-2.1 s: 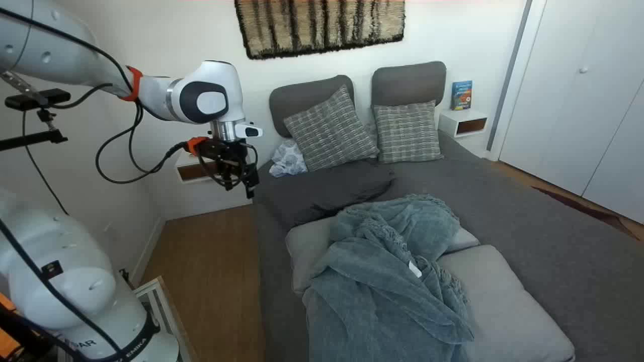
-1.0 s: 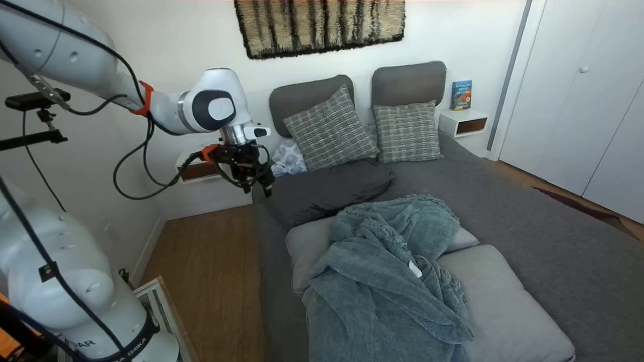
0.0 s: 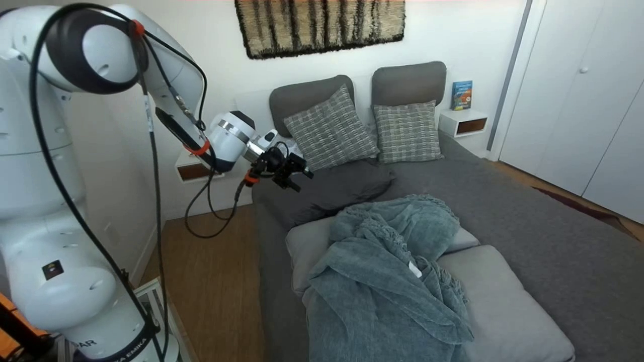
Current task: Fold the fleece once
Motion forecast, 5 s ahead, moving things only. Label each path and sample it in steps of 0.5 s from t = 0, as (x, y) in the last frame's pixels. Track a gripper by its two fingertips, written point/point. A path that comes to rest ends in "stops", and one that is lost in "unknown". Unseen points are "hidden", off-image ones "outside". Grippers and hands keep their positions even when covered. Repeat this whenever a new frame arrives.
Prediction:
teal fleece blanket: (385, 284) (385, 284) (385, 284) (385, 284) (385, 284) (385, 284) (385, 284) (385, 284) (387, 282) (387, 273) (380, 264)
gripper: (312, 177)/(301, 189) (317, 183)/(306, 195) (323, 197)/(310, 207) (333, 210)/(320, 220) (341, 216)/(328, 226) (349, 213)/(337, 224) (352, 212)/(344, 222) (349, 217)/(346, 221) (352, 208)/(351, 209) (370, 162)/(369, 163) (355, 125)/(354, 126)

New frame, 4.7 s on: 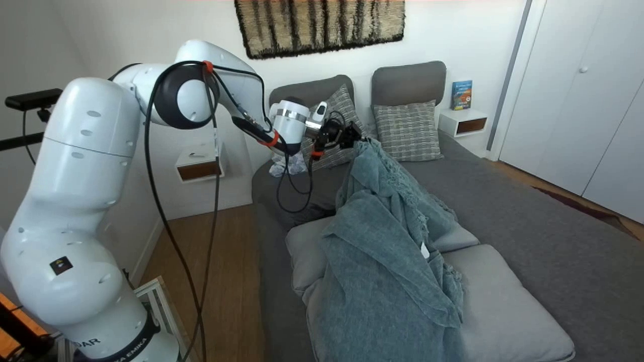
teal fleece blanket: (387, 267) (374, 261) (373, 259) (370, 195) (364, 183) (361, 197) (364, 209) stops
gripper: (369, 141)/(368, 142) (349, 122)/(348, 123) (351, 120)/(351, 121) (366, 69)/(365, 71) (362, 56)/(361, 57) (364, 137)/(363, 138) (381, 182)/(380, 183) (388, 194)/(387, 195) (391, 201)/(389, 202) (408, 238)/(406, 238) (411, 226)/(401, 221)

